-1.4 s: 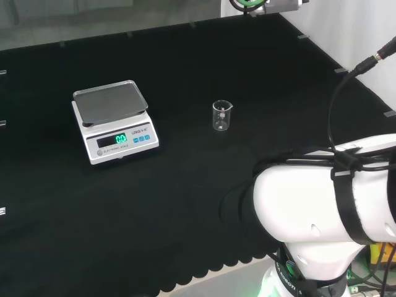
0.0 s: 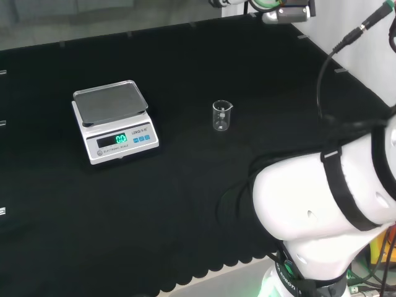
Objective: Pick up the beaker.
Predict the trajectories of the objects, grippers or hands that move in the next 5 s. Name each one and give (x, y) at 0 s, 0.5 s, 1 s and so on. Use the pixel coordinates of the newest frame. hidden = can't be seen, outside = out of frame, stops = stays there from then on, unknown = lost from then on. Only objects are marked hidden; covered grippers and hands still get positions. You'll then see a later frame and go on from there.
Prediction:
robot's hand: outside outside (212, 18) (205, 42) (204, 63) (207, 77) (210, 89) (213, 100) (214, 103) (216, 107) (210, 111)

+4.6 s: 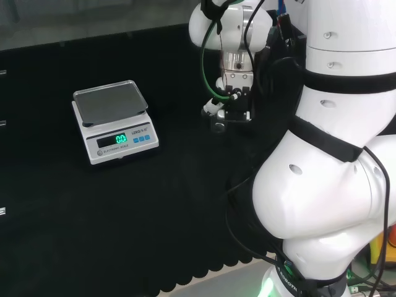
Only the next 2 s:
small clear glass beaker: (220, 117) (219, 117) (219, 106) (216, 91) (212, 75)
robot's hand: (216, 108) (210, 111) (210, 102) (206, 79) (203, 66)

